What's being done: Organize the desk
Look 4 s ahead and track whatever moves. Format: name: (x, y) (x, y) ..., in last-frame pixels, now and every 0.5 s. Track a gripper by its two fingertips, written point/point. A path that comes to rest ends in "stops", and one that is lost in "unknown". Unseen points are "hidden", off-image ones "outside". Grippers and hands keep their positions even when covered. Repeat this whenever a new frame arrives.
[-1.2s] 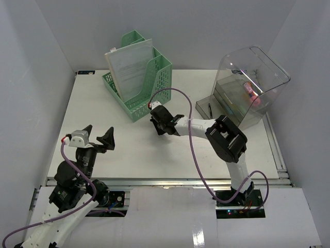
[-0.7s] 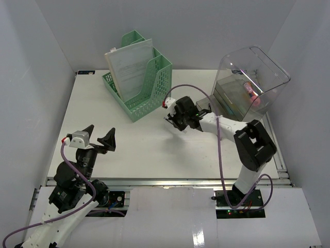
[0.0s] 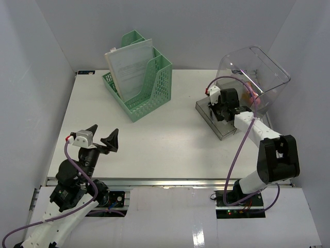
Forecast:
clear plastic drawer: (218, 117) (219, 116) (223, 115) (228, 111) (231, 109) stops
robot's left gripper: (98, 124)/(117, 128) (99, 124)/(118, 128) (99, 124)/(119, 128) (99, 124)/(119, 128) (99, 124)/(119, 128) (103, 124)/(122, 129) (125, 126)/(140, 136) stops
robot's right gripper: (215, 115)/(217, 114) (204, 119)/(205, 119) (204, 125)/(204, 125) (219, 116)/(222, 115) (221, 116)/(226, 113) (201, 121)/(212, 110) (201, 121)/(212, 110) (209, 121)/(222, 112) (212, 120)/(226, 111)

